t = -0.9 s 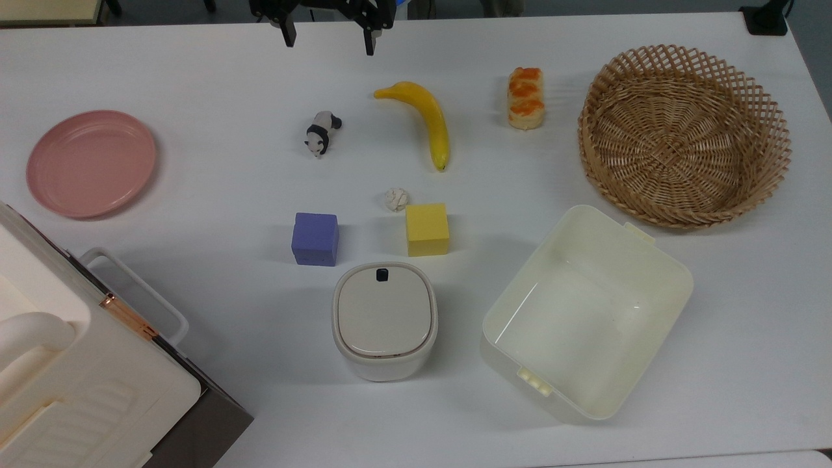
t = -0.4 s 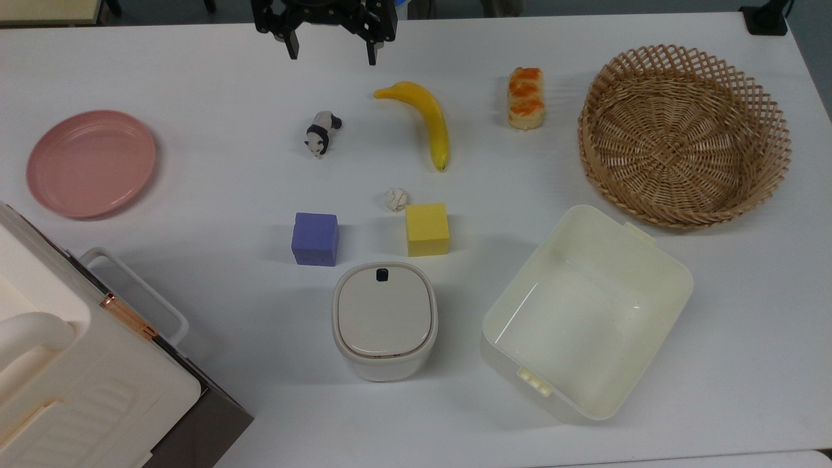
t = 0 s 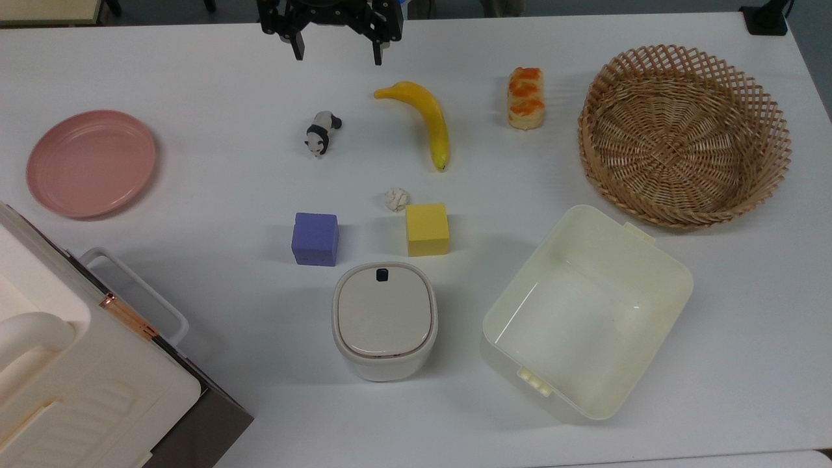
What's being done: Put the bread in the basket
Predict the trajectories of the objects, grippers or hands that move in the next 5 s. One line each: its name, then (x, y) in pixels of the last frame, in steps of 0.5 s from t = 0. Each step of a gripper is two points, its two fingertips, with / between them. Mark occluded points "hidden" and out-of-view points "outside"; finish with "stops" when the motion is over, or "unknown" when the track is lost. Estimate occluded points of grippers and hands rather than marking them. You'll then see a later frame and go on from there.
gripper: (303, 54)/(375, 59) (293, 51)/(366, 56) (270, 55)/(342, 61) (270, 61)/(342, 68) (274, 66)/(345, 71) (287, 72)/(357, 76) (345, 44)/(411, 42) (427, 51)/(487, 51) (474, 80)/(528, 77) (500, 100)/(551, 97) (512, 105)/(553, 103)

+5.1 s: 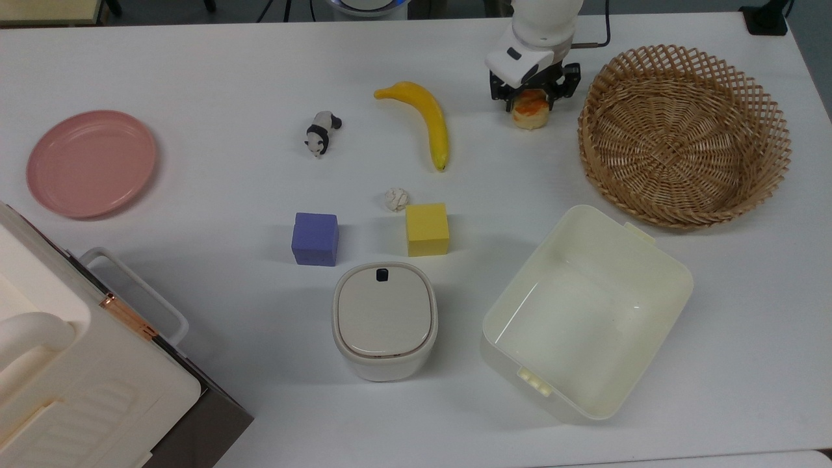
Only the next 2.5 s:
golden bread roll: (530, 99) (515, 78) (555, 92) (627, 148) (632, 153) (632, 153)
gripper: (510, 107)/(549, 106) (497, 87)/(529, 88) (526, 64)/(565, 66) (623, 93)/(669, 98) (606, 112)/(666, 121) (431, 71)/(500, 75)

